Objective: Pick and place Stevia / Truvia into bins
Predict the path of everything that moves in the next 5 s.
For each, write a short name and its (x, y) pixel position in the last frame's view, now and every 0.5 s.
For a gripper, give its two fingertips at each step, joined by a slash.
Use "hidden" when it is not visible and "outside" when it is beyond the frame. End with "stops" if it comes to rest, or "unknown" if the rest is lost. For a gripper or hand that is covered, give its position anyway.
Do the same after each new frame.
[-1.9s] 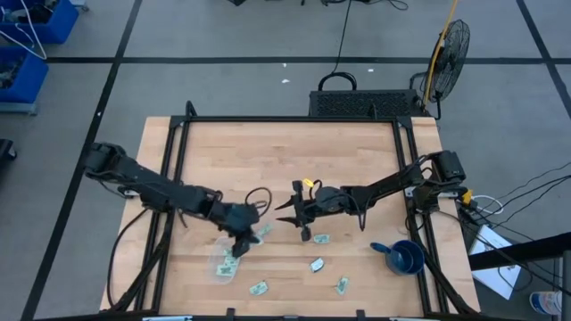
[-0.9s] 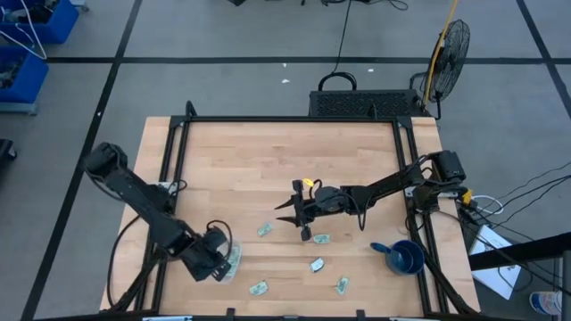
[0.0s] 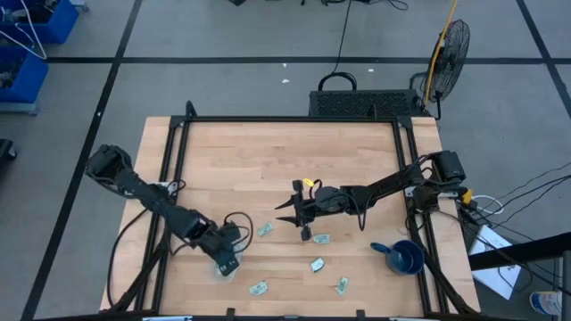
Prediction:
green sweetener packet: (264, 230) (264, 230) (264, 230) (251, 238) (237, 246) (230, 251) (233, 251) hidden (229, 247) stops
robot's left gripper: (232, 254)/(234, 259) (255, 225)/(257, 230) (260, 222)/(263, 227) (261, 225)/(262, 227) (257, 233)/(257, 233) (218, 249)/(218, 249) (224, 247)/(224, 247) (227, 242)/(228, 245) (241, 241)/(242, 245) (252, 228)/(252, 233) (253, 226)/(253, 230)
robot's right gripper: (276, 217)/(275, 209) (280, 219)/(278, 211) (280, 219)/(279, 211) (281, 219)/(279, 211) (281, 219)/(280, 211) (282, 218)/(281, 210) (282, 218)/(281, 210) (282, 218)/(281, 210) (298, 224)/(296, 216) (319, 242)/(317, 234) (318, 240)/(317, 232)

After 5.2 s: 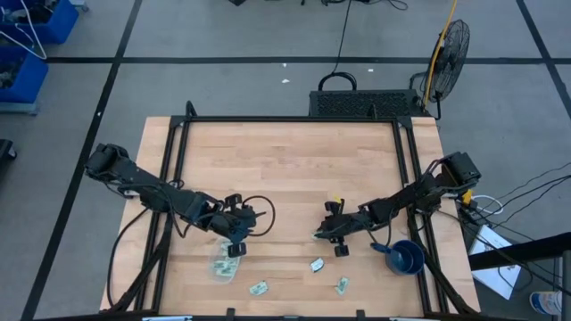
green sweetener packet: (319, 237) (318, 237) (319, 237) (311, 236) (303, 235) (295, 234) hidden (267, 235) (235, 248) (230, 256) (231, 257)
robot's left gripper: (253, 226)/(253, 230) (253, 224)/(253, 229) (253, 224)/(253, 229) (253, 224)/(253, 229) (259, 221)/(260, 225) (269, 220)/(271, 224) (278, 229)/(279, 233) (245, 192)/(247, 196) (232, 168)/(234, 171) (232, 169)/(234, 173) (233, 173)/(235, 177)
robot's right gripper: (317, 237)/(316, 232) (314, 237)/(314, 235) (312, 238)/(310, 229) (310, 236)/(309, 231) (306, 234)/(306, 234) (291, 233)/(291, 232) (285, 222)/(284, 221) (272, 231)/(272, 229) (230, 248)/(229, 247) (224, 250)/(223, 247) (225, 256)/(222, 249)

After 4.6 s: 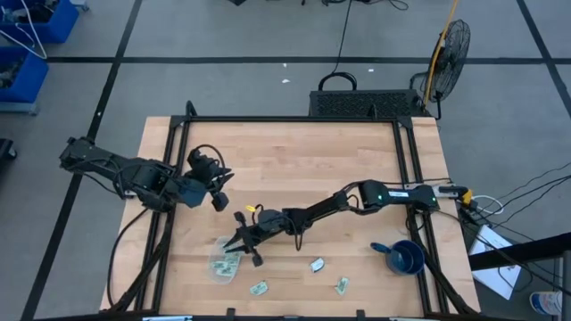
robot's left gripper: (232, 169)/(234, 173) (233, 174)/(235, 178) (239, 183)/(241, 187) (241, 184)/(243, 188) (243, 184)/(245, 188) (246, 203)/(246, 208) (271, 236)/(270, 241) (275, 231)/(275, 236) (274, 233)/(274, 237) (276, 233)/(275, 237) (275, 235)/(274, 242)
robot's right gripper: (225, 251)/(224, 247) (229, 261)/(225, 254) (279, 247)/(276, 242) (325, 268)/(322, 262) (324, 265)/(321, 260) (318, 258)/(318, 258) (295, 237)/(294, 236) (286, 237)/(285, 236) stops

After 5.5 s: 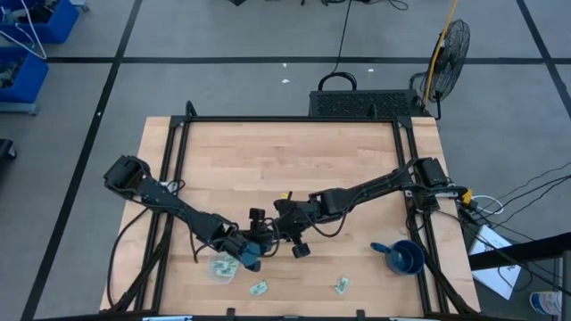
robot's left gripper: (276, 233)/(275, 243) (275, 236)/(275, 239) (267, 238)/(267, 240) (221, 262)/(221, 265) (223, 255)/(225, 262) (221, 242)/(222, 248) (236, 245)/(237, 251) (263, 238)/(264, 244) (270, 229)/(271, 235) (272, 223)/(272, 229) (271, 224)/(272, 230)
robot's right gripper: (275, 238)/(275, 238) (274, 239)/(274, 237) (281, 238)/(279, 231) (301, 227)/(300, 220) (307, 231)/(305, 222) (334, 270)/(329, 261) (344, 272)/(339, 264) (347, 278)/(342, 269) (346, 285)/(340, 278) (338, 300)/(331, 293) (339, 295)/(333, 288)

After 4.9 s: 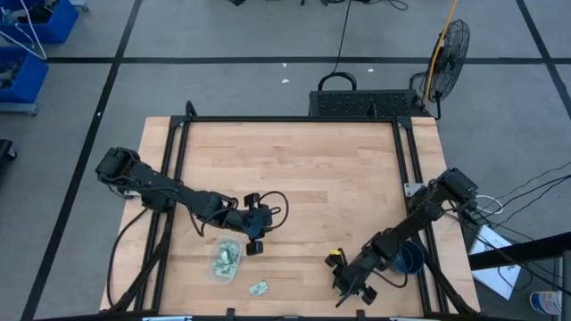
green sweetener packet: hidden (341, 284) (337, 284) hidden hidden (232, 252) (229, 256) (226, 259) (226, 259) hidden (226, 259)
robot's left gripper: (272, 223)/(272, 229) (271, 224)/(272, 230) (271, 224)/(272, 230) (273, 242)/(272, 248) (248, 231)/(248, 237) (236, 178)/(239, 184) (235, 174)/(238, 180) (236, 192)/(237, 198) (248, 231)/(248, 238) (255, 275)/(254, 281) (253, 291)/(250, 297)
robot's right gripper: (340, 297)/(334, 290) (343, 290)/(338, 284) (337, 287)/(334, 284) (304, 260)/(304, 258) (282, 235)/(281, 232) (251, 248)/(250, 245) (228, 259)/(226, 255) (232, 263)/(228, 255) (285, 260)/(281, 254) (319, 245)/(317, 240) (321, 220)/(319, 215)

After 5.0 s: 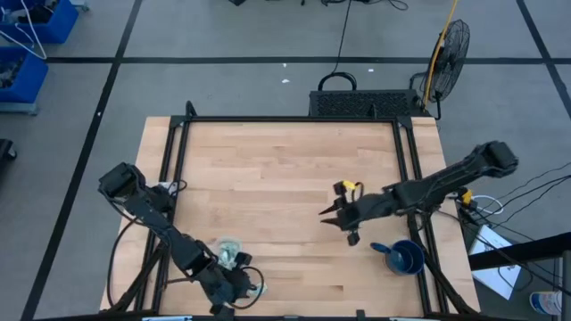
green sweetener packet: (259, 288) (259, 288) (259, 288) (260, 287) (260, 283) (261, 282) (260, 278) (255, 261) (240, 256) hidden hidden
robot's left gripper: (253, 291)/(250, 297) (258, 275)/(255, 282) (257, 297)/(254, 302) (255, 294)/(251, 299) (253, 284)/(250, 289) (256, 282)/(253, 287) (258, 275)/(255, 281) (259, 270)/(259, 270) (221, 264)/(221, 264) (221, 255)/(222, 259) (230, 223)/(230, 230)
robot's right gripper: (321, 220)/(319, 215) (326, 212)/(325, 206) (326, 213)/(325, 206) (326, 213)/(325, 206) (326, 213)/(325, 206) (326, 213)/(325, 206) (326, 213)/(325, 206) (326, 213)/(325, 206) (326, 213)/(325, 206) (326, 213)/(325, 206) (331, 209)/(330, 202)

